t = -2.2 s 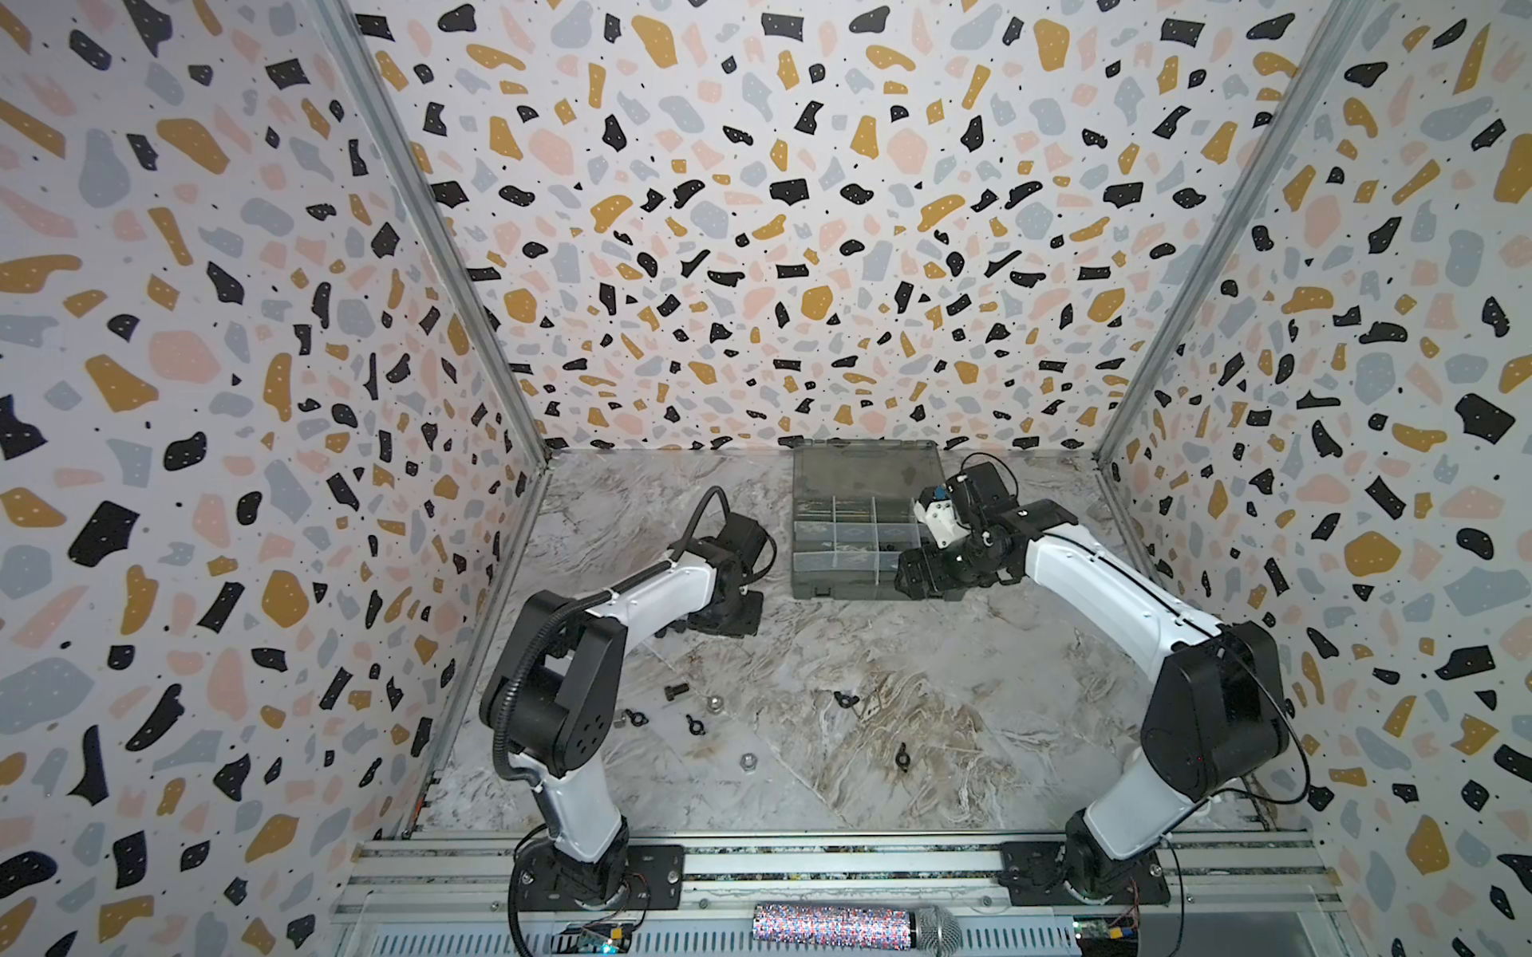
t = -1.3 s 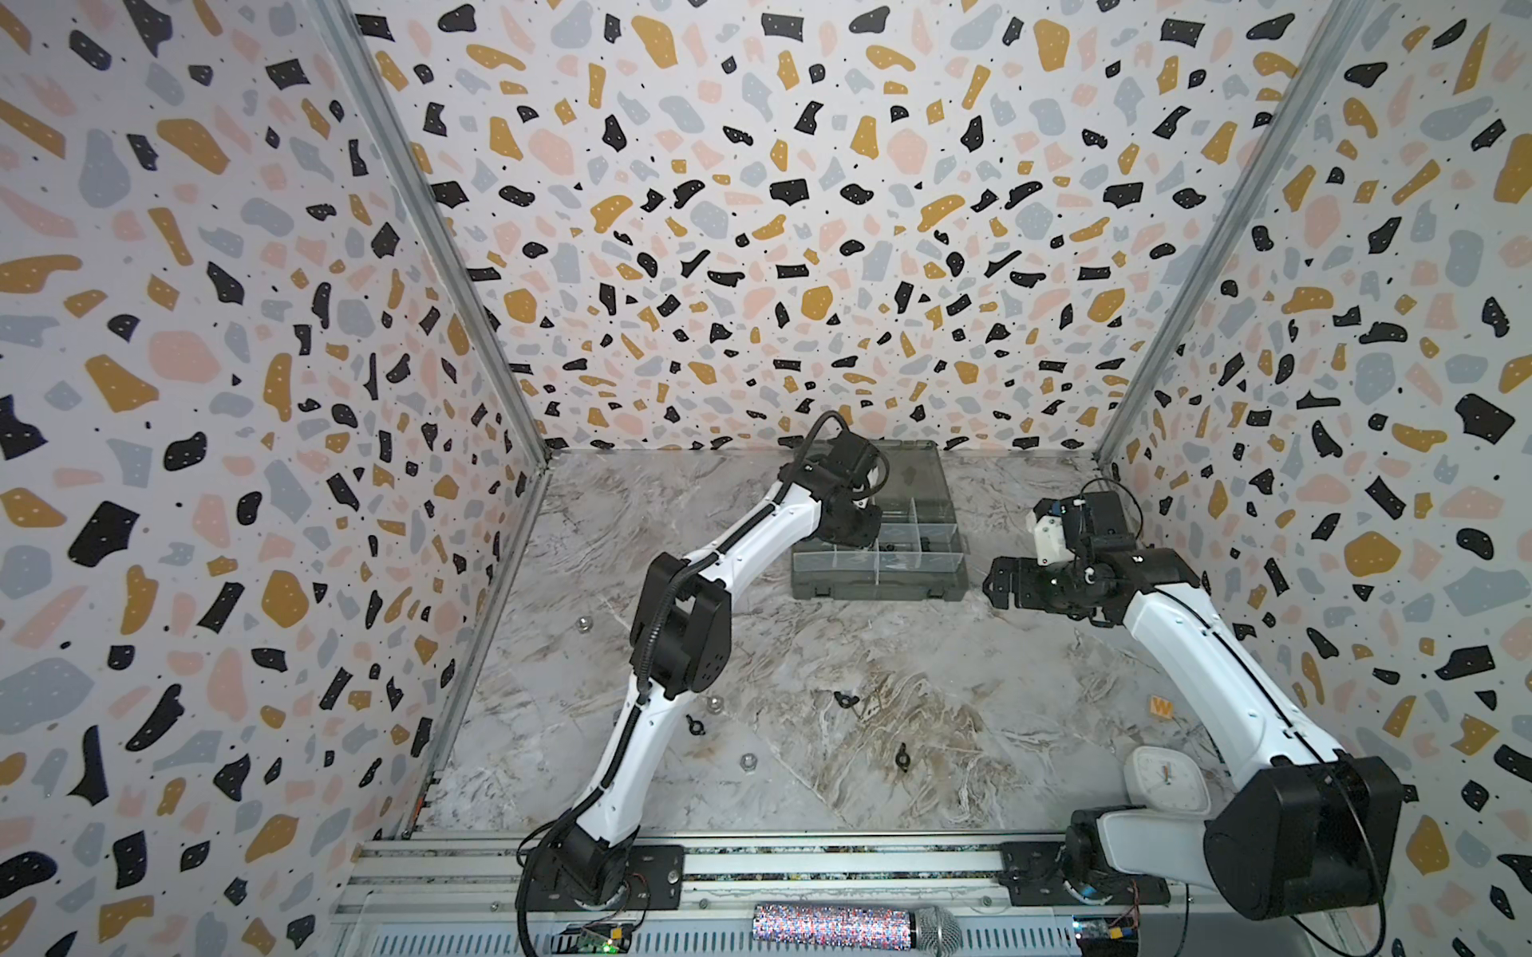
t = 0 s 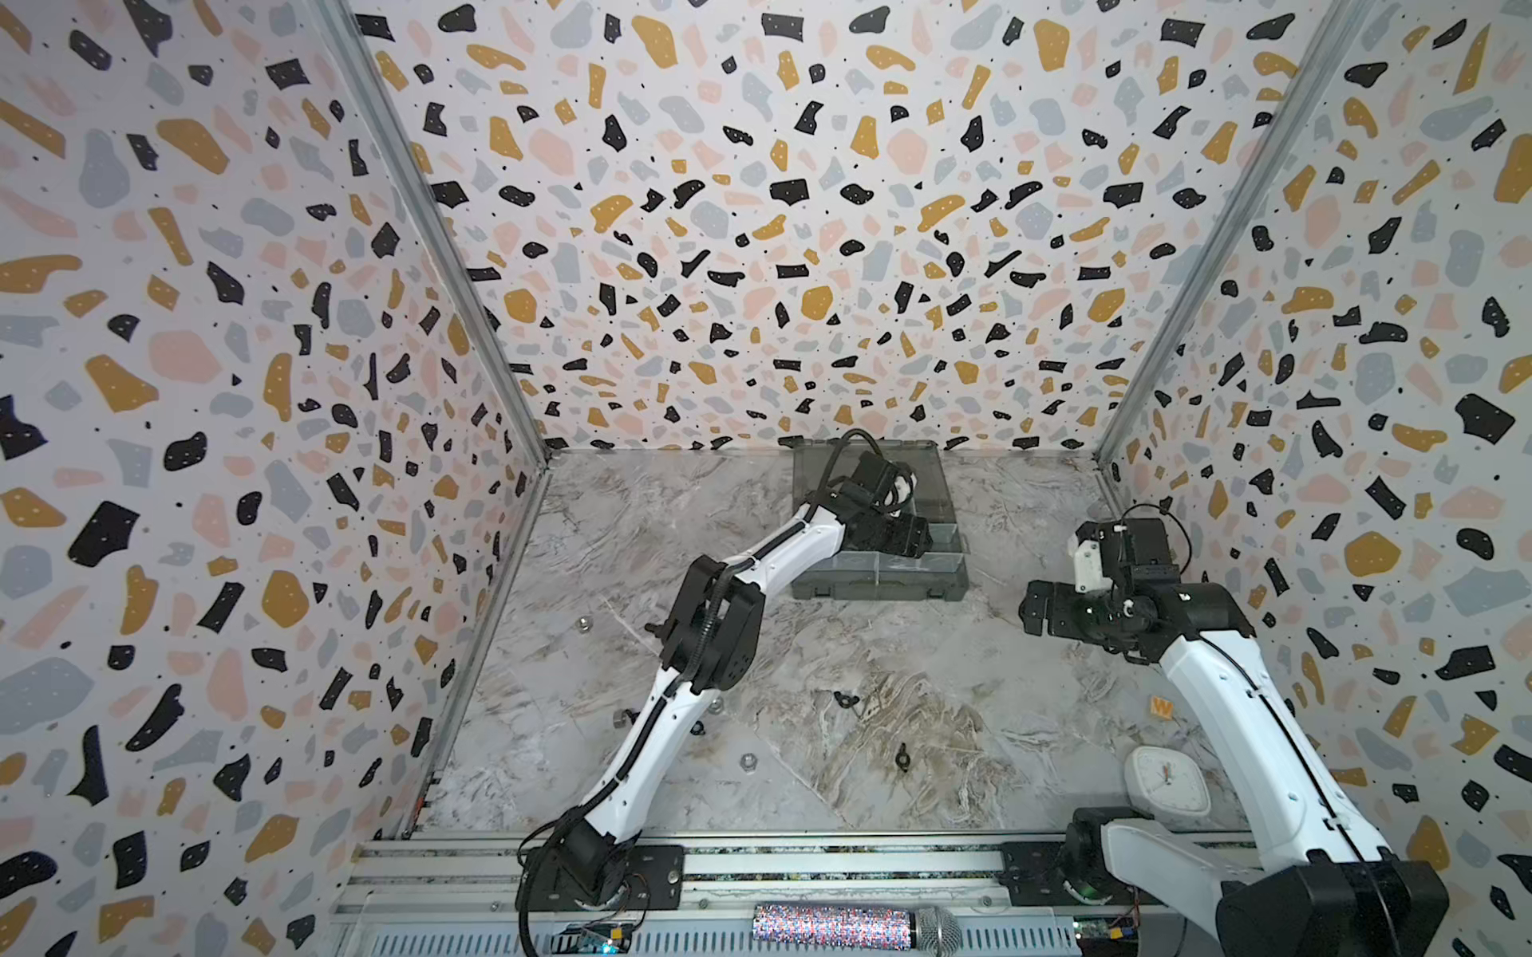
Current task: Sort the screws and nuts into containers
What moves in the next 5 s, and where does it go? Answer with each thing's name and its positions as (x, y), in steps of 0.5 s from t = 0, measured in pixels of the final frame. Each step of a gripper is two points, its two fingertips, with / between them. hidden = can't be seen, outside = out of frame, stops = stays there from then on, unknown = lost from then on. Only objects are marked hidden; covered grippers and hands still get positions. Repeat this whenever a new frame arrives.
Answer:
grey compartment organizer box: (876, 522) (876, 522) (876, 522) (876, 522) (876, 522) (869, 524) (826, 531) stops
robot's left gripper: (898, 538)/(933, 543) (843, 473)/(892, 480) (788, 525)/(825, 532) (794, 530)/(824, 535) (779, 534)/(800, 536) (785, 548)/(789, 548) (746, 558)/(749, 558) (721, 537)/(765, 539) (681, 556)/(741, 556) (665, 581)/(728, 579) (663, 583)/(726, 580)
robot's right gripper: (1023, 609)/(1087, 619) (1013, 594)/(1073, 604) (976, 566)/(1032, 573) (967, 565)/(1023, 569) (972, 564)/(1028, 568) (965, 558)/(1020, 563) (941, 568)/(995, 568) (922, 598)/(971, 591) (914, 688)/(938, 682) (899, 763)/(921, 754) (898, 764)/(916, 756)

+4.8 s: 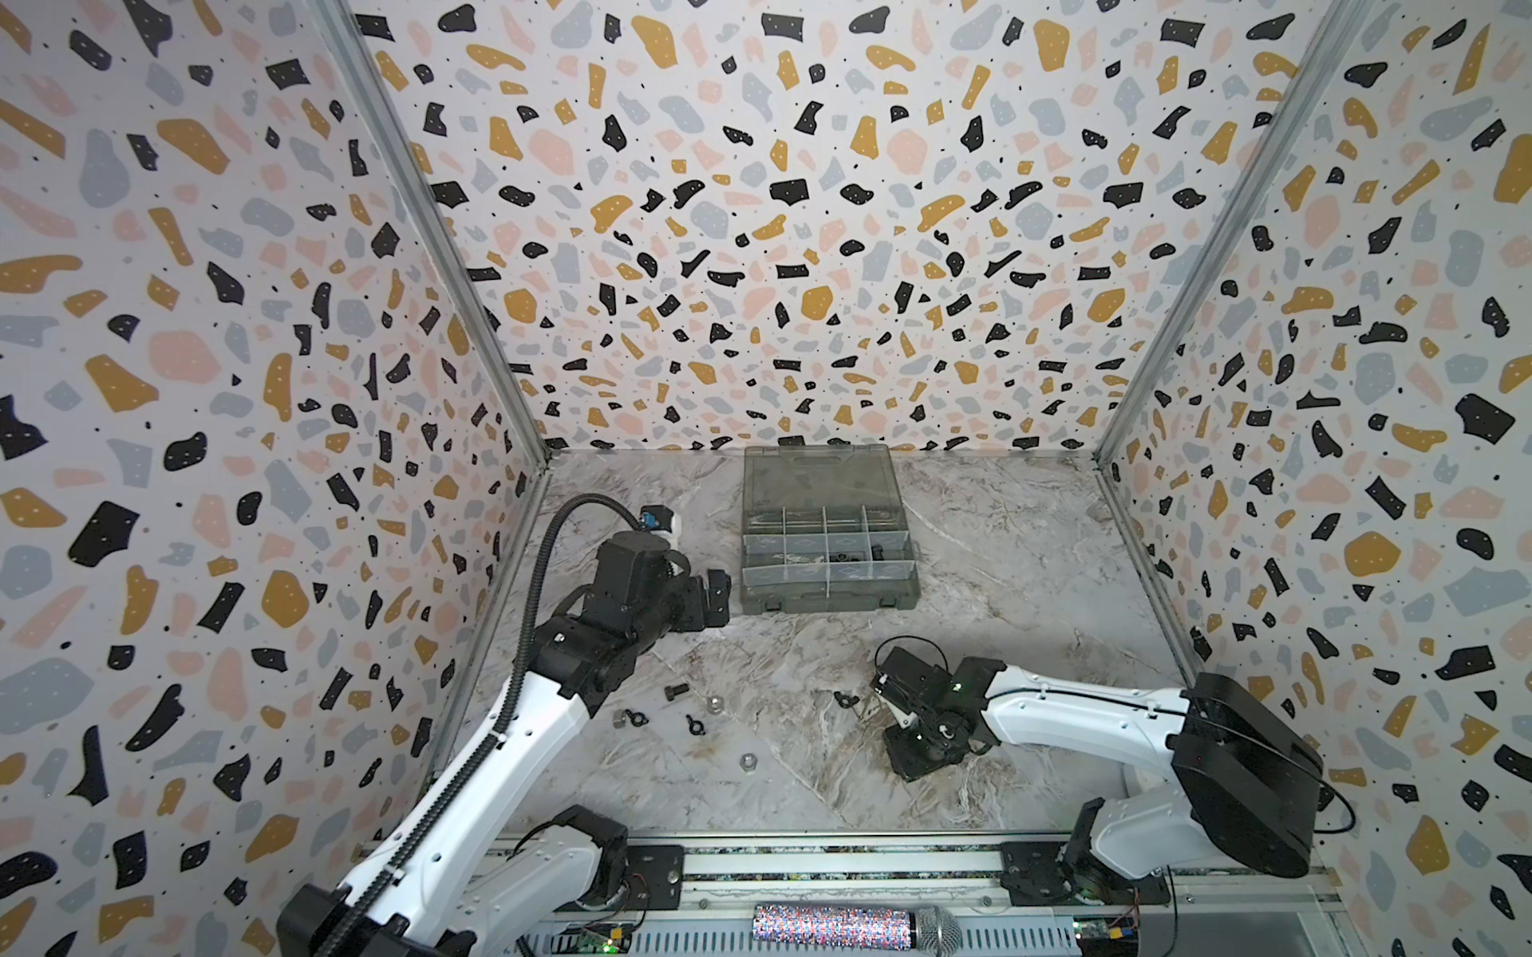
robot's left gripper: (663, 583)/(726, 580) (662, 582)/(725, 580) (661, 582)/(725, 580) (662, 580)/(726, 578) (666, 561)/(730, 559) (670, 534)/(734, 533) (676, 522)/(739, 522) (677, 516)/(739, 516) (671, 522)/(734, 521) (643, 566)/(709, 563) (630, 583)/(697, 579)
robot's right gripper: (898, 766)/(917, 758) (897, 758)/(909, 753) (898, 761)/(913, 754) (902, 754)/(913, 749) (903, 676)/(914, 672) (896, 605)/(907, 602) (897, 581)/(906, 577) (893, 573)/(903, 570) (879, 594)/(891, 589) (847, 675)/(864, 664) (838, 701)/(852, 690)

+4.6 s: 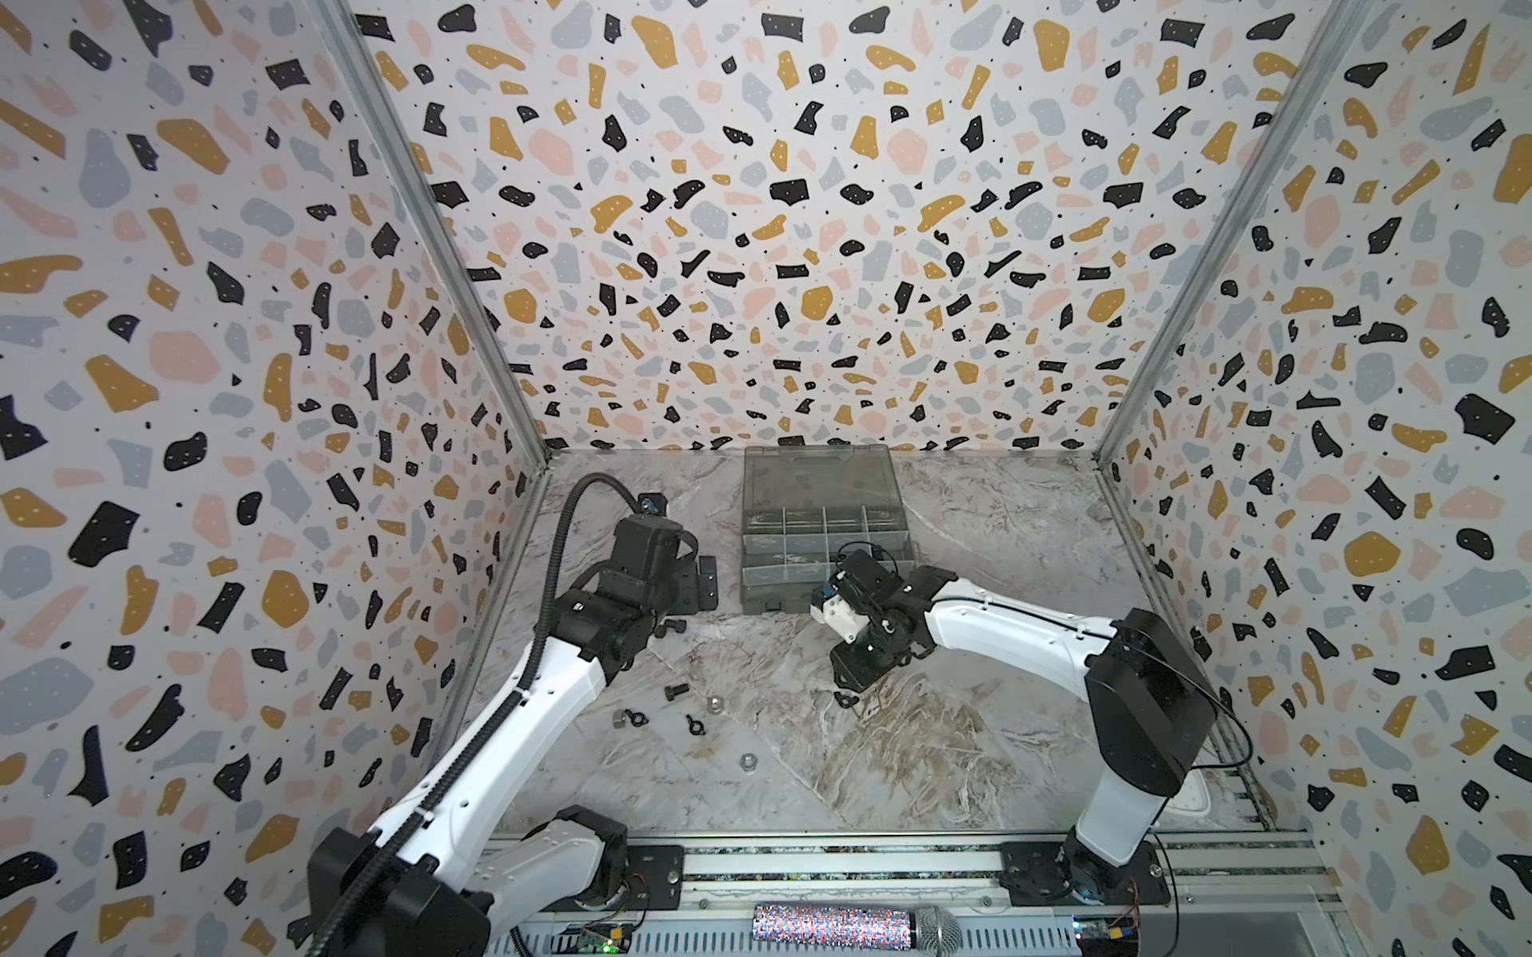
robot's left gripper: (638, 573)/(704, 569) (630, 586)/(697, 581) (630, 587)/(696, 582) (630, 588)/(696, 583) (632, 580)/(698, 575) (649, 560)/(713, 556) (665, 543)/(728, 543) (664, 544)/(727, 545) (640, 570)/(704, 565) (605, 637)/(663, 620) (623, 643)/(674, 628)
robot's right gripper: (841, 681)/(857, 669) (840, 704)/(854, 693) (842, 703)/(848, 697) (842, 689)/(845, 686) (845, 653)/(848, 651) (860, 575)/(863, 574) (881, 576)/(888, 574) (873, 547)/(889, 542) (848, 524)/(869, 517) (797, 573)/(817, 562) (811, 597)/(840, 581)

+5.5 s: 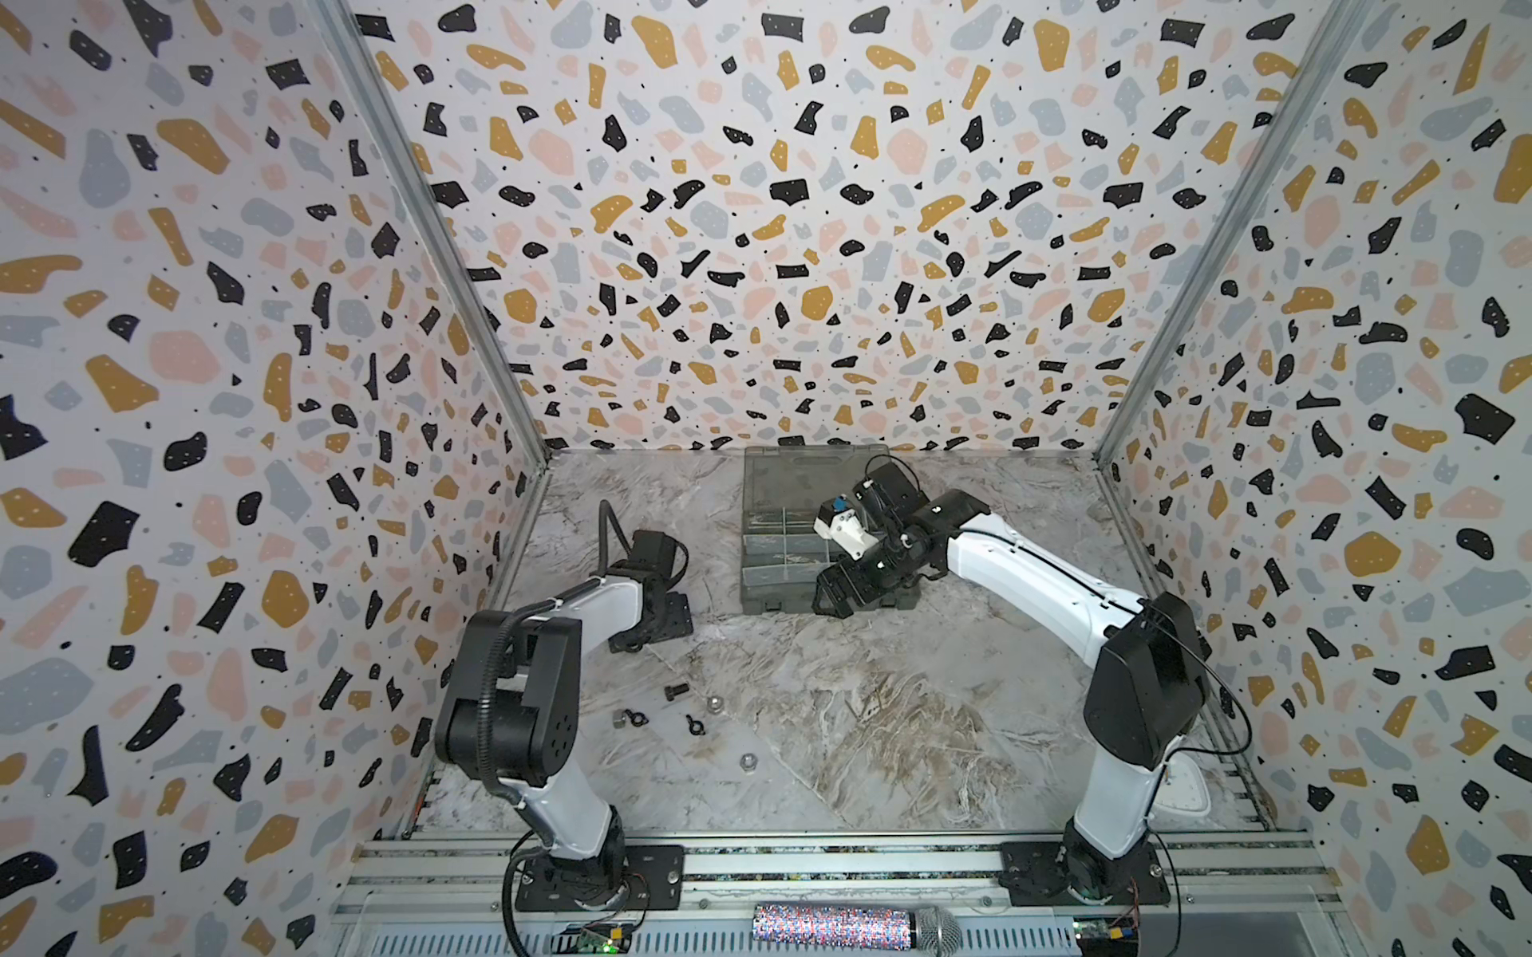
black bolt: hidden hidden hidden hidden hidden (661, 641) (666, 641) (711, 608) (779, 552) hidden hidden
robot's left gripper: (629, 637)/(676, 626) (641, 631)/(673, 623) (651, 629)/(670, 624) (659, 629)/(671, 626) (659, 637)/(671, 634) (660, 638)/(668, 635) (663, 636)/(669, 635) (696, 600)/(700, 600) (773, 541)/(778, 541) (860, 537)/(864, 537) (892, 530)/(896, 530)
robot's right gripper: (819, 607)/(859, 585) (840, 599)/(882, 581) (845, 601)/(888, 584) (849, 607)/(893, 591) (851, 613)/(895, 596) (855, 623)/(899, 606) (863, 618)/(908, 604) (874, 619)/(918, 604) (915, 622)/(964, 612) (959, 622)/(1012, 621) (978, 636)/(1035, 639)

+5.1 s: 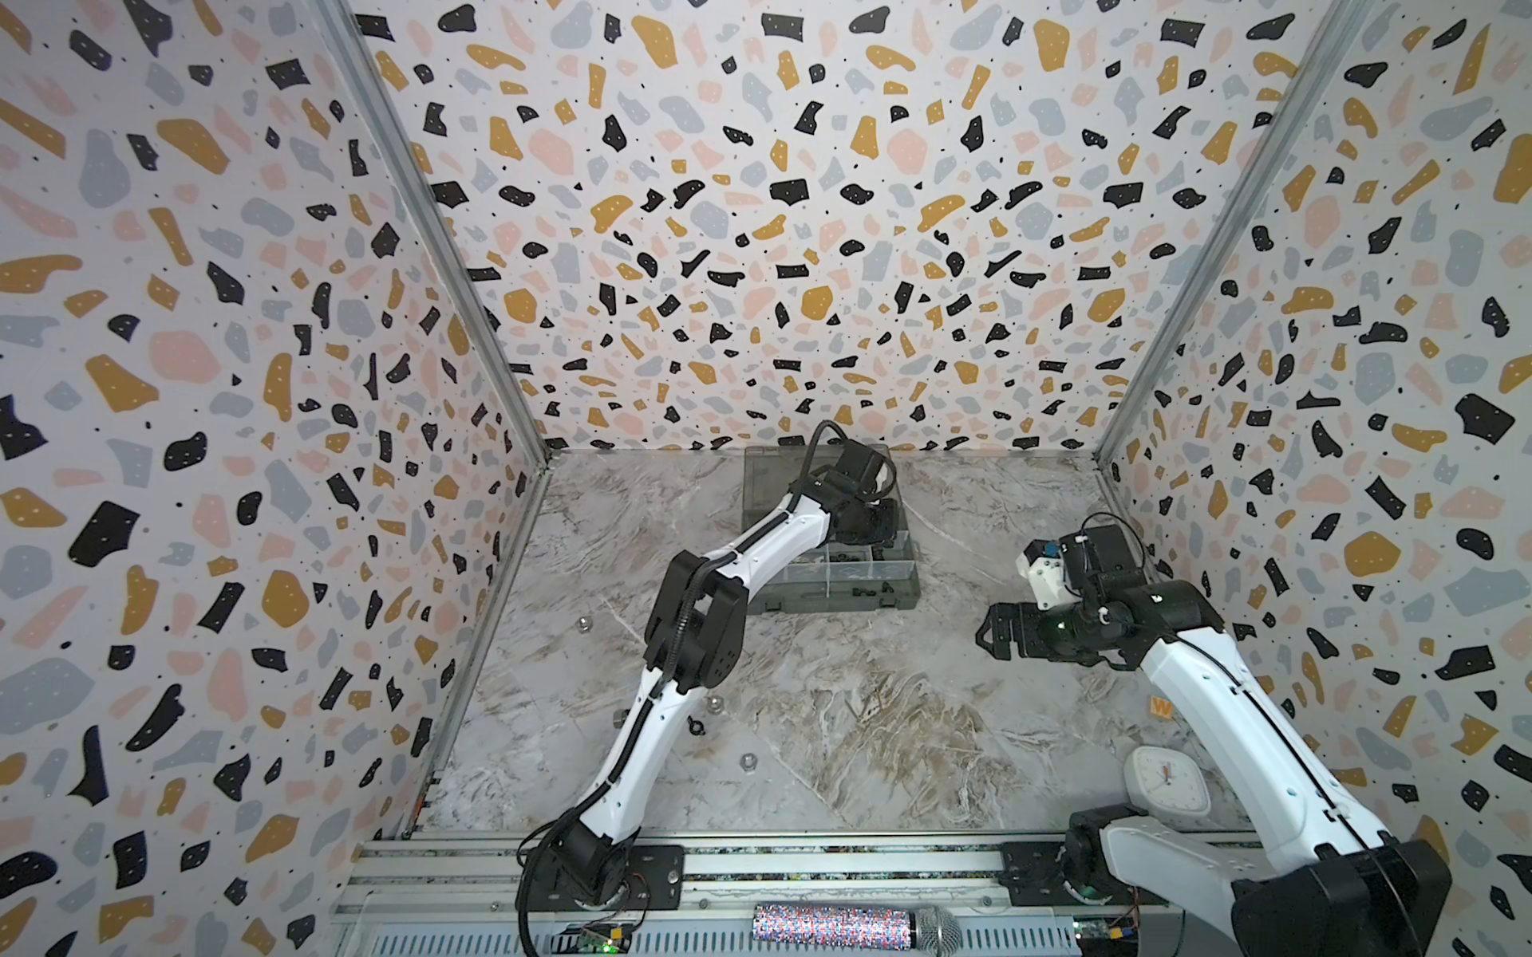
grey compartment organizer box: (826, 531) (826, 531) (826, 531) (825, 531) (815, 530) (789, 526) stops
black bolt: hidden hidden (878, 553) (877, 553) (868, 552) (842, 548) stops
robot's left gripper: (895, 533)/(898, 532) (892, 536)/(912, 534) (781, 530)/(803, 528) (739, 558)/(758, 558) (732, 562)/(735, 562) (707, 562)/(708, 562) (670, 557)/(704, 554) (646, 608)/(680, 602) (649, 620)/(682, 613) (659, 625)/(690, 618) (664, 615)/(689, 610)
robot's right gripper: (980, 637)/(1037, 640) (985, 642)/(1044, 647) (968, 630)/(1023, 635) (942, 583)/(994, 585) (927, 578)/(977, 578) (915, 570)/(965, 569) (901, 565)/(949, 562) (883, 574)/(928, 567) (851, 593)/(895, 575) (863, 593)/(908, 576) (871, 587)/(917, 572)

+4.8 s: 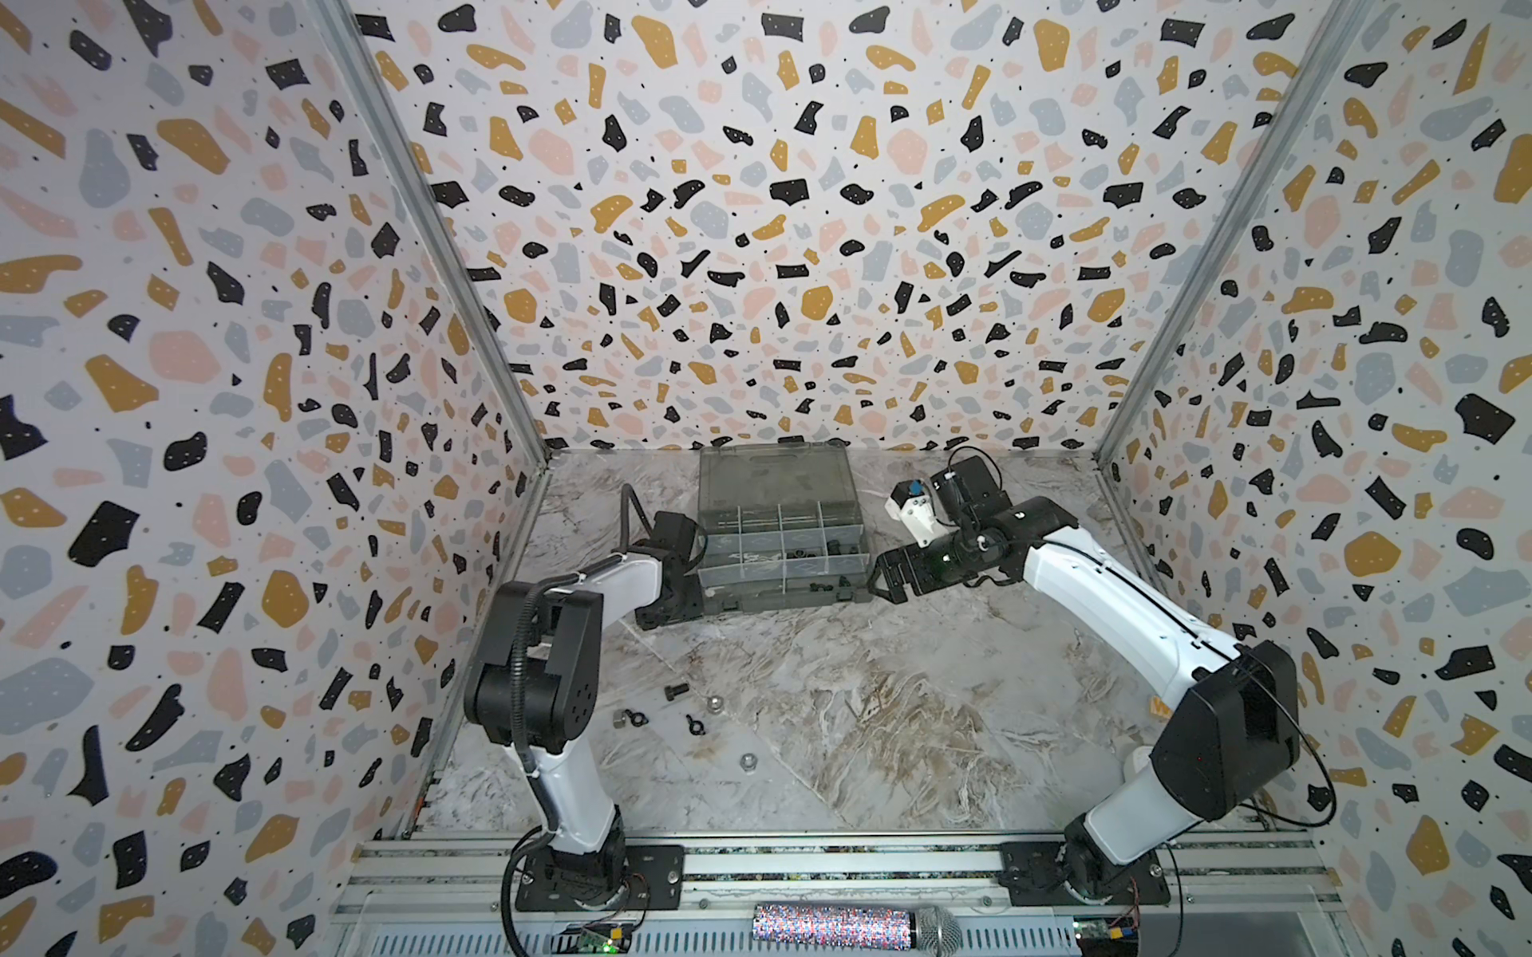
robot's left gripper: (661, 617)/(690, 611) (670, 613)/(687, 610) (668, 599)/(684, 596) (702, 544)/(719, 542) (808, 506)/(824, 507) (841, 523)/(856, 523) (838, 532)/(862, 532) (798, 538)/(831, 539) (682, 625)/(719, 619) (662, 683)/(701, 673) (661, 699)/(696, 689)
robot's right gripper: (871, 587)/(916, 572) (871, 588)/(917, 573) (871, 585)/(918, 570) (888, 600)/(936, 586) (920, 607)/(971, 599) (936, 604)/(989, 599) (939, 603)/(992, 598) (924, 599)/(974, 592) (853, 602)/(897, 587) (836, 611)/(879, 594) (844, 611)/(888, 592)

